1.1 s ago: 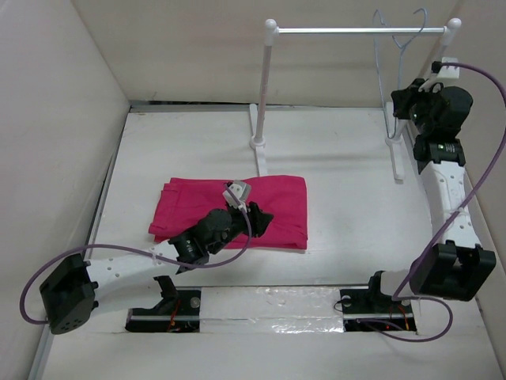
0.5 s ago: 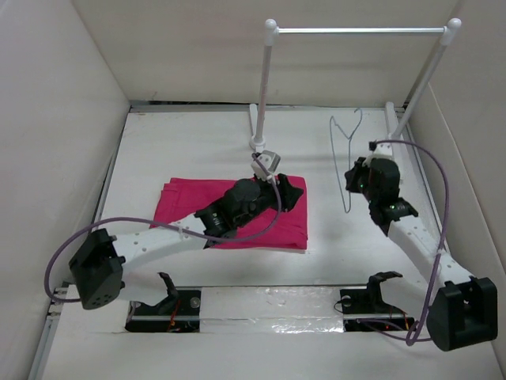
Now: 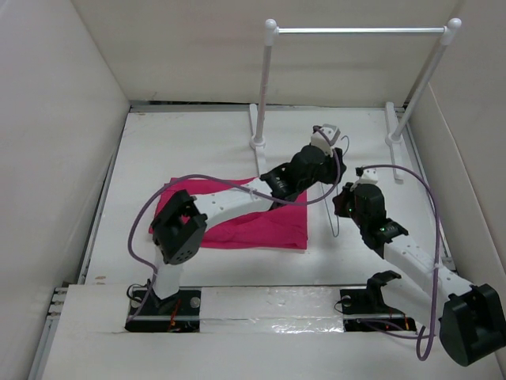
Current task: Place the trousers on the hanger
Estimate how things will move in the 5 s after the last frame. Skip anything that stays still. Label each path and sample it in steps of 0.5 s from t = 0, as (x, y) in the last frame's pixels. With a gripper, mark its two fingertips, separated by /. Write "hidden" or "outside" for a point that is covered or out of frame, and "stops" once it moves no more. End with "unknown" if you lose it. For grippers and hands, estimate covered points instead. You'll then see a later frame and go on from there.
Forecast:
pink folded trousers: (232, 212) (232, 212) (232, 212) (232, 212) (232, 212) (232, 212) (233, 212) (247, 210) (274, 206) (279, 207) (278, 207)
light blue wire hanger: (330, 180) (329, 181) (329, 182) (324, 190) (311, 205) (303, 214) (301, 216) (291, 213) (275, 211) (270, 215) (271, 211)
robot's left gripper: (333, 163)/(344, 167) (328, 163)/(338, 167) (333, 160)/(339, 162) (317, 177)/(320, 178) (302, 195)/(304, 195) (292, 196)/(295, 196) (293, 195)/(295, 195) (279, 190)/(281, 190) (259, 192)/(261, 191) (263, 192)/(266, 192) (266, 188)/(268, 188)
robot's right gripper: (334, 198)/(334, 198) (333, 197)/(333, 197) (330, 198)/(330, 198) (322, 200)/(340, 201) (317, 206)/(317, 206) (298, 215)/(306, 215) (295, 213)/(303, 214) (312, 202)/(312, 202) (346, 197)/(346, 197) (342, 202)/(342, 202) (321, 194)/(342, 195)

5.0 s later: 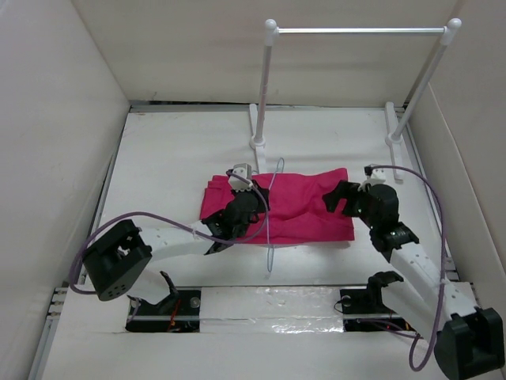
pink folded trousers: (278, 207) (281, 206) (282, 207) (280, 205) (285, 188) (307, 158) (346, 134) (348, 117) (363, 123) (357, 114) (364, 118)
light blue wire hanger: (271, 211) (275, 201) (274, 203) (275, 195) (290, 168) (322, 127) (354, 89) (370, 76) (377, 76) (376, 77) (381, 81)
robot's left gripper: (265, 189)/(268, 189) (272, 180)/(275, 180) (271, 181)/(274, 181) (271, 176)/(274, 176) (283, 126)/(306, 129) (248, 144)/(269, 147) (227, 187)/(243, 188) (228, 196)/(244, 197) (230, 200)/(245, 201) (231, 192)/(254, 194) (209, 182)/(231, 183)
robot's right gripper: (322, 196)/(343, 197) (275, 215)/(283, 212) (264, 207)/(267, 206) (260, 202)/(260, 202) (271, 177)/(271, 177) (316, 119)/(316, 119) (343, 91)/(343, 91) (361, 73)/(361, 73) (368, 78)/(369, 79) (390, 77)/(401, 88) (361, 166)/(378, 160)

